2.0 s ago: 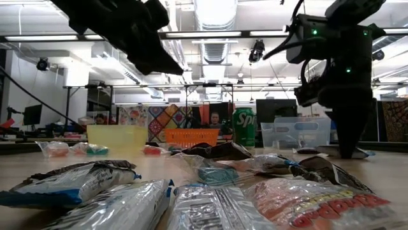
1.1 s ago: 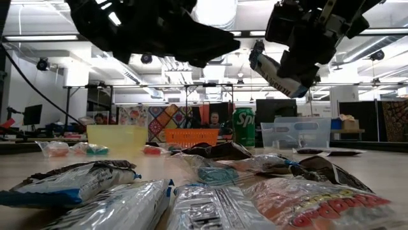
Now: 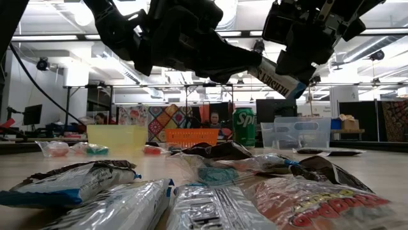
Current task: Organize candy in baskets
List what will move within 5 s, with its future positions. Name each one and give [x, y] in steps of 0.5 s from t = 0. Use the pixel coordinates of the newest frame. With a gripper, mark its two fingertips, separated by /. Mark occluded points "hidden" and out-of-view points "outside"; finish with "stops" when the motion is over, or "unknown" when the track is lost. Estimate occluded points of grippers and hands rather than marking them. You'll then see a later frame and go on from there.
white Hershey's bar: [277, 77] [232, 89] hidden hidden hidden hidden hidden hidden hidden hidden hidden
brown chocolate bar: [341, 153] [341, 153] [341, 153] [341, 153] [341, 153] [341, 153] [341, 153] [341, 153] [355, 142] [337, 138] [311, 137]
robot's left gripper: [259, 61]/[258, 60] [227, 80]/[227, 80] [184, 100]/[184, 100] [187, 114]/[188, 113] [184, 115]/[187, 113] [183, 96]/[185, 93] [203, 58]/[203, 52] [190, 13]/[188, 7] outside outside outside
robot's right gripper: [275, 73]/[274, 77] [269, 58]/[266, 75] [267, 59]/[265, 72] [271, 73]/[269, 84] [269, 74]/[268, 85] [271, 91]/[275, 97] [337, 137]/[338, 134] [353, 163]/[350, 157] [352, 152]/[351, 152] [293, 101]/[293, 101] [294, 112]/[294, 112]

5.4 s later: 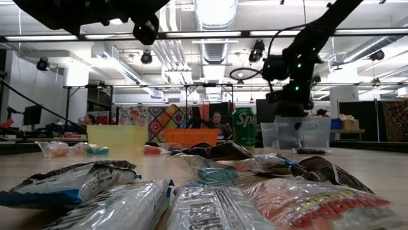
brown chocolate bar: [291, 135] [282, 139] [282, 143] stops
brown chocolate bar: [193, 152] [193, 152] [193, 152] [193, 152] [193, 152] [193, 152] [193, 152] [194, 152] [198, 152] [201, 152] [203, 152]
robot's left gripper: outside outside [174, 30]/[172, 25] [174, 84]/[174, 82] [184, 125]/[185, 125] [179, 136]/[184, 139] [181, 155]/[187, 158] [186, 151]/[187, 151] [200, 110]/[200, 110] [197, 116]/[197, 116] [188, 153]/[187, 153]
robot's right gripper: [292, 135]/[292, 135] [280, 125]/[281, 124] [280, 116]/[282, 116] [270, 83]/[271, 84] [271, 84]/[271, 85] [270, 89]/[270, 90] [270, 90]/[270, 91] [268, 97]/[268, 98] [240, 96]/[239, 96] [234, 122]/[234, 121] [224, 140]/[223, 139]

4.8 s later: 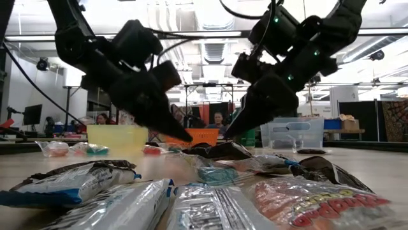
brown chocolate bar: [203, 152] [203, 152] [203, 152] [206, 149] [221, 133] [236, 116] [287, 104] [298, 140] stops
robot's left gripper: [189, 141]/[189, 140] [188, 159]/[188, 159] [188, 159]/[188, 159] [189, 158]/[188, 158] [189, 147]/[189, 146] [176, 87]/[175, 85] [172, 49]/[171, 46] [163, 64]/[162, 62] [98, 127]/[99, 127] [97, 137]/[100, 137] [94, 151]/[98, 154]
robot's right gripper: [227, 137]/[226, 137] [221, 137]/[221, 136] [215, 130]/[216, 130] [211, 162]/[212, 157] [211, 162]/[211, 161] [236, 111]/[236, 110] [285, 102]/[285, 102] [288, 112]/[291, 110] [274, 103]/[278, 103] [270, 100]/[274, 100] [270, 100]/[274, 100]

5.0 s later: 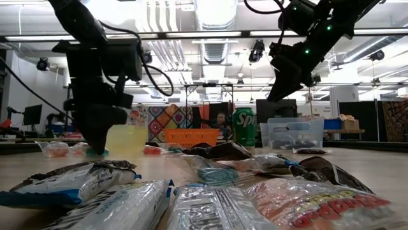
teal wrapped candy: [96, 151] [110, 133] [120, 110] [123, 117] [125, 124] [129, 120] hidden hidden hidden hidden hidden
robot's left gripper: [94, 151]/[98, 154] [110, 137]/[110, 137] [129, 99]/[129, 99] [124, 124]/[125, 124] [117, 124]/[120, 124] [134, 106]/[136, 105] [152, 90]/[152, 88] [161, 75]/[160, 73] stops
robot's right gripper: [270, 100]/[274, 100] [270, 100]/[274, 100] [270, 101]/[275, 101] [271, 102]/[276, 102] [271, 102]/[276, 103] [270, 102]/[274, 103] [299, 90]/[295, 98] [401, 109]/[385, 117] outside outside outside

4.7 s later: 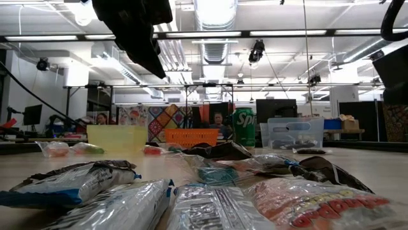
white Hershey's bar: hidden hidden [257, 59] [207, 74] [198, 98] hidden hidden hidden hidden hidden hidden
pink wrapped candy: [54, 149] [54, 149] [54, 149] [54, 149] [54, 149] [54, 149] [54, 149] [54, 149] [54, 149] [54, 149] [75, 137]
robot's left gripper: [162, 76]/[161, 74] [160, 71]/[159, 69] [123, 74]/[121, 71] [100, 75]/[98, 71] [87, 76]/[87, 71] [74, 96]/[75, 93] [53, 113]/[57, 112] [53, 130]/[60, 132] [55, 141]/[63, 144] [54, 148]/[57, 150] [88, 117]/[89, 117]
robot's right gripper: outside outside [245, 58]/[245, 58] [205, 83]/[205, 83] [194, 106]/[195, 106] [193, 108]/[196, 106] [189, 86]/[192, 86] [186, 72]/[188, 72] [189, 76]/[191, 76] [190, 79]/[192, 79] [210, 69]/[210, 70]

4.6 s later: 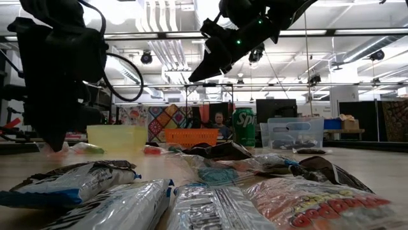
pink wrapped candy: [54, 149] [80, 134] [106, 118] [117, 115] [117, 121] hidden hidden hidden hidden hidden hidden
robot's left gripper: [55, 148]/[56, 149] [102, 100]/[102, 100] [113, 94]/[113, 94] [111, 126]/[112, 126] [109, 125]/[114, 128] [138, 103]/[142, 103] [159, 89]/[162, 87] [165, 83]/[168, 81] [167, 82]/[169, 80] [167, 81]/[169, 80] [172, 77]/[174, 74]
robot's right gripper: [191, 79]/[193, 79] [215, 64]/[215, 66] [232, 54]/[232, 57] [233, 56]/[233, 60] [238, 61]/[239, 65] [271, 74]/[272, 80] [377, 83]/[380, 88] outside outside outside [289, 87]/[289, 87]

